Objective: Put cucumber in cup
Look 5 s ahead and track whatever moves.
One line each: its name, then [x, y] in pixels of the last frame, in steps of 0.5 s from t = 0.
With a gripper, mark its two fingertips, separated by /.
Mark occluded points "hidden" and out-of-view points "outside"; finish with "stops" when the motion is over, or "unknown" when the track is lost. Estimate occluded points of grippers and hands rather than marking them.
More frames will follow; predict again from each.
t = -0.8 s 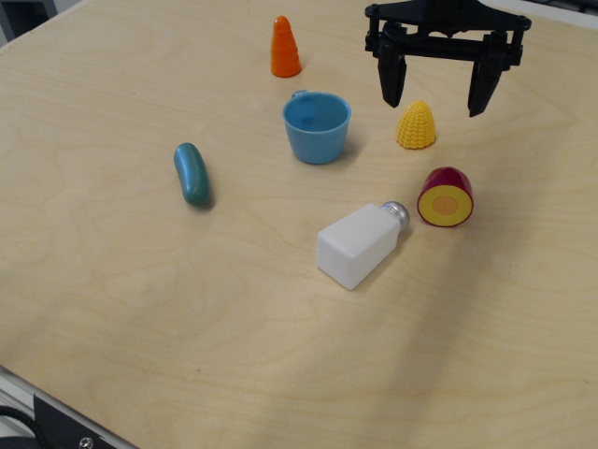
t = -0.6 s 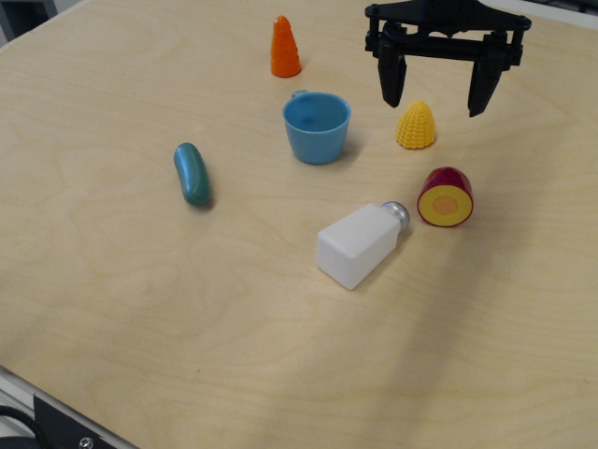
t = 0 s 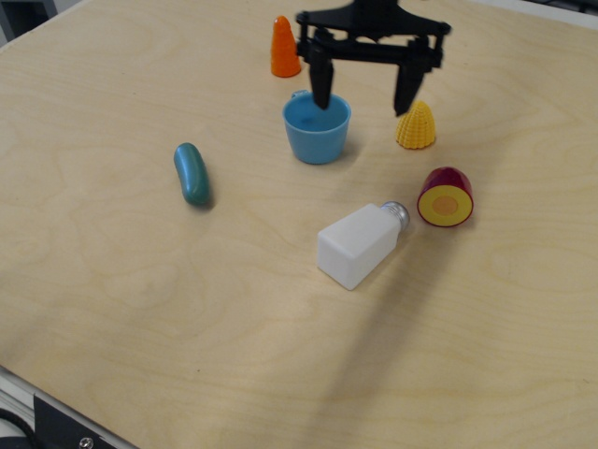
green toy cucumber: [192, 174] [192, 174] [192, 174] [192, 174] [192, 174] [190, 176] [193, 162] [229, 91] [282, 60] [310, 55] [314, 74]
black robot gripper: [322, 109]/[399, 116] [215, 116]/[288, 111] [160, 144]/[229, 128] [149, 171]/[214, 153] [154, 185]/[217, 168] [163, 188]/[210, 176] [175, 170]/[210, 162] [211, 98]/[246, 92] [263, 65]/[298, 61] [292, 59]/[326, 56] [291, 69]/[334, 65]

